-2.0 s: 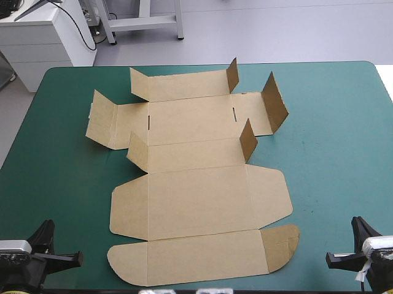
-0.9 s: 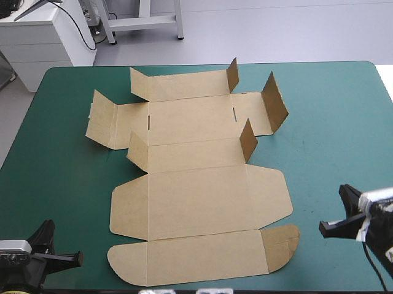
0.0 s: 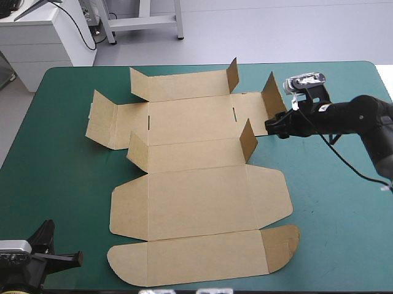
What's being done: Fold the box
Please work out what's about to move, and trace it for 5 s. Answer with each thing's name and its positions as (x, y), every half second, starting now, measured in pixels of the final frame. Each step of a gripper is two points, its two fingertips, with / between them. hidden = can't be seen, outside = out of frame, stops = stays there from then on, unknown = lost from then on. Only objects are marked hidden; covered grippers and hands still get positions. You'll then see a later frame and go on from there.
brown cardboard box: (196, 174) (196, 174) (197, 174) (209, 174) (221, 175) (208, 185) stops
left gripper: (47, 221)/(52, 221) (47, 221)/(52, 221) (47, 221)/(52, 221) (47, 221)/(52, 221) (47, 221)/(52, 221) (47, 221)/(52, 221) (46, 220)/(51, 220) (32, 204)/(37, 204) (37, 185)/(42, 186) (66, 161)/(72, 163) (85, 152)/(87, 156)
right gripper: (274, 120)/(276, 115) (247, 128)/(257, 129) (242, 145)/(263, 142) (233, 130)/(244, 126) (224, 115)/(225, 110) (210, 125)/(211, 120) (214, 121)/(218, 116) (240, 103)/(247, 102) (266, 110)/(275, 110) (294, 152)/(301, 149) (313, 184)/(319, 180)

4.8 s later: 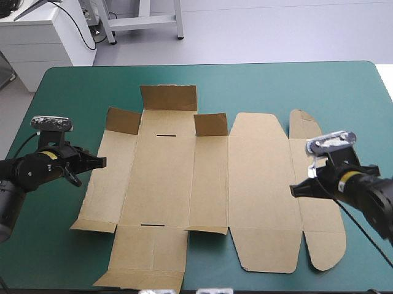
left gripper: (82, 148)/(87, 151) (88, 157)/(87, 162) (95, 165)/(86, 173) (102, 173)/(86, 184) (119, 176)/(100, 186) (135, 169)/(118, 176) (148, 147)/(139, 152) (162, 125)/(160, 128) (171, 114)/(173, 117) (174, 118)/(175, 122) (177, 123)/(177, 127)
right gripper: (309, 174)/(314, 170) (319, 195)/(324, 191) (328, 216)/(333, 213) (338, 236)/(343, 234) (338, 236)/(343, 234) (337, 237)/(342, 234) (336, 237)/(341, 235) (334, 237)/(339, 235) (334, 232)/(338, 229) (334, 219)/(338, 216) (334, 205)/(338, 202)

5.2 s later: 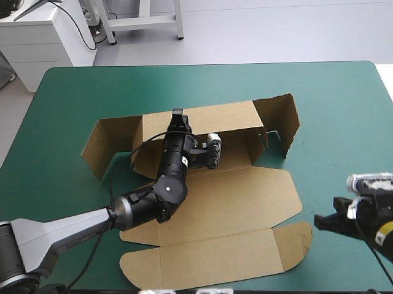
left gripper: (178, 124)/(178, 129) (178, 124)/(178, 129) (178, 124)/(178, 129) (178, 124)/(178, 129) (178, 124)/(178, 129) (180, 119)/(180, 123) (178, 114)/(178, 118) (177, 115)/(177, 119) (178, 116)/(178, 120) (181, 116)/(181, 121) (184, 116)/(184, 120)
right gripper: (334, 201)/(338, 197) (302, 111)/(305, 107) (289, 79)/(292, 75) (279, 92)/(282, 89) (276, 113)/(278, 110) (275, 117)/(277, 114) (274, 117)/(275, 113) (272, 130)/(273, 125) (264, 147)/(265, 143) (254, 155)/(254, 150) (242, 156)/(243, 152)

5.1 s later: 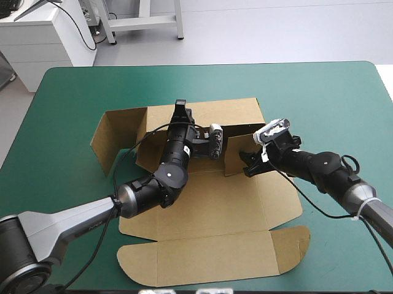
brown cardboard box: (201, 190) (201, 190) (202, 190) (208, 185) (214, 180) (216, 177) (217, 178) (217, 177) (219, 178) (218, 169) (213, 179)
left gripper: (184, 116)/(184, 120) (185, 115)/(185, 119) (183, 115)/(183, 119) (192, 119)/(195, 125) (201, 127)/(206, 134) (213, 152)/(216, 156) (178, 122)/(181, 126) (102, 107)/(103, 111) (79, 113)/(80, 118) (72, 118)/(73, 121) (73, 116)/(73, 120)
right gripper: (239, 156)/(241, 152) (246, 141)/(259, 137) (252, 139)/(261, 136) (251, 131)/(258, 128) (251, 123)/(257, 121) (251, 114)/(256, 112) (251, 114)/(256, 112) (253, 115)/(258, 113) (261, 118)/(266, 117) (272, 109)/(277, 108) (269, 122)/(273, 122)

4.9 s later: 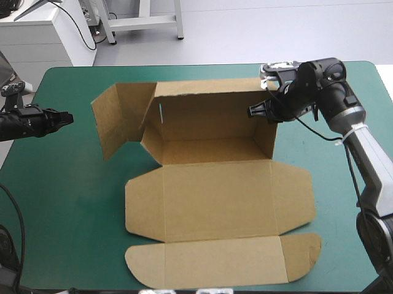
brown cardboard box: (212, 177) (221, 198) (221, 189) (221, 183) (221, 182) (221, 183) (219, 177) (215, 167) (212, 156) (220, 151) (233, 148)
left gripper: (72, 116)/(73, 121) (74, 115)/(74, 119) (74, 115)/(74, 119) (74, 115)/(74, 119) (74, 115)/(74, 119) (74, 115)/(74, 119) (83, 115)/(83, 119) (98, 116)/(98, 120) (113, 117)/(113, 122) (133, 112)/(133, 117) (154, 104)/(154, 108)
right gripper: (268, 121)/(273, 120) (270, 138)/(275, 137) (263, 124)/(268, 123) (256, 112)/(271, 111) (255, 114)/(272, 112) (258, 125)/(267, 123) (261, 120)/(267, 118) (265, 106)/(271, 104) (269, 93)/(274, 90) (272, 89)/(277, 86) (275, 90)/(280, 88)

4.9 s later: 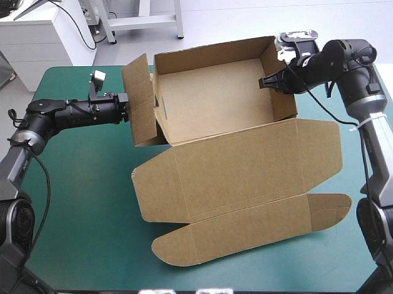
brown cardboard box: (233, 148) (234, 148) (237, 148) (240, 147) (240, 147) (232, 146) (224, 144) (227, 146) (219, 170) (212, 191) (212, 188)
left gripper: (154, 105)/(154, 109) (153, 98)/(153, 102) (155, 95)/(155, 99) (159, 95)/(159, 99) (166, 98)/(166, 103) (166, 100)/(162, 107) (163, 97)/(151, 105) (160, 102)/(148, 106) (162, 118)/(154, 120) (165, 132)/(160, 132) (172, 133)/(154, 132)
right gripper: (275, 90)/(280, 88) (274, 91)/(279, 89) (275, 91)/(280, 89) (276, 91)/(281, 89) (275, 91)/(280, 89) (265, 89)/(270, 87) (255, 85)/(260, 83) (259, 89)/(264, 87) (258, 115)/(263, 114) (257, 137)/(262, 137) (251, 138)/(273, 136)

